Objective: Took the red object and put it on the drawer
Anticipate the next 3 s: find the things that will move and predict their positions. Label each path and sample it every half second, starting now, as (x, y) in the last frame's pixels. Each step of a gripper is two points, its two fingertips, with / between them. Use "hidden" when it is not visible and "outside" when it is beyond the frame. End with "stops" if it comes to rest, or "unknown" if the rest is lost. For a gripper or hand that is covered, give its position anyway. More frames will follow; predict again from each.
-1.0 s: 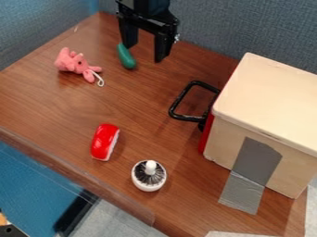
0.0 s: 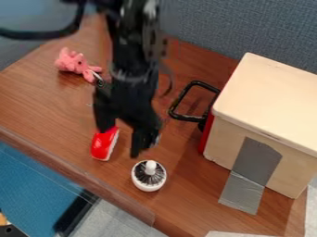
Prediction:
red and white toy sushi: (105, 142) (105, 142) (105, 142) (113, 132) (165, 94) (233, 75) (255, 90)
black robot gripper: (103, 132)/(135, 157) (85, 128)/(118, 149) (86, 139)/(115, 156) (100, 138)/(122, 151) (150, 100)/(174, 114) (215, 84)/(242, 98) (236, 98)/(261, 113)

